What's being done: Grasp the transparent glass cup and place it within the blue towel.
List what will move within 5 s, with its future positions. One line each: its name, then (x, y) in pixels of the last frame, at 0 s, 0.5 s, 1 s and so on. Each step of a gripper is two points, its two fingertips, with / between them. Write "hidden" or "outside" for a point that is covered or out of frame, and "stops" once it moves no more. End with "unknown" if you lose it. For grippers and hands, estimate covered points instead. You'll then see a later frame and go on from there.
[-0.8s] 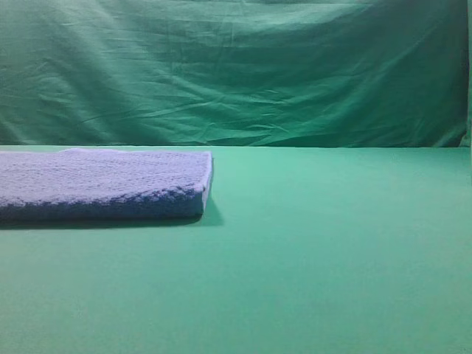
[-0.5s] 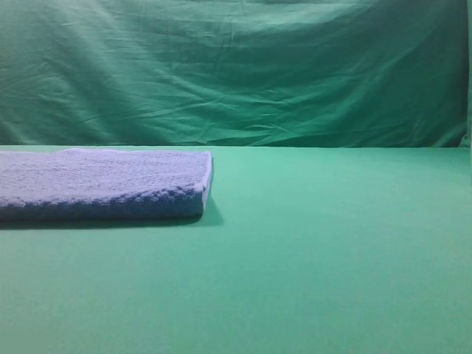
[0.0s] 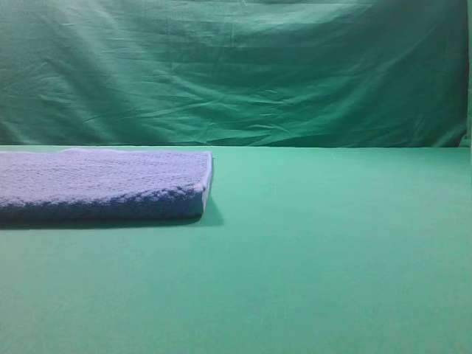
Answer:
transparent glass cup: hidden hidden hidden hidden hidden hidden hidden (468, 156) (463, 155) (348, 101) (172, 56)

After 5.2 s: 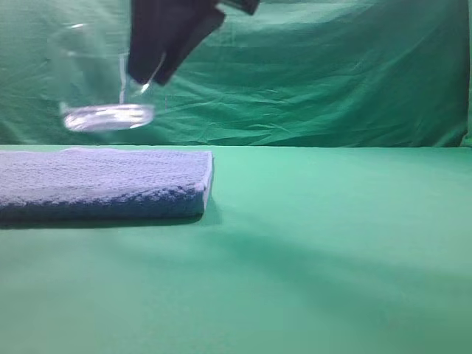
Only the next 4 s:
transparent glass cup: (105, 77) (50, 127) (25, 149) stops
black robot gripper: (140, 82)/(160, 83) (67, 142)/(88, 140) (14, 167)/(82, 152) outside outside outside outside outside outside

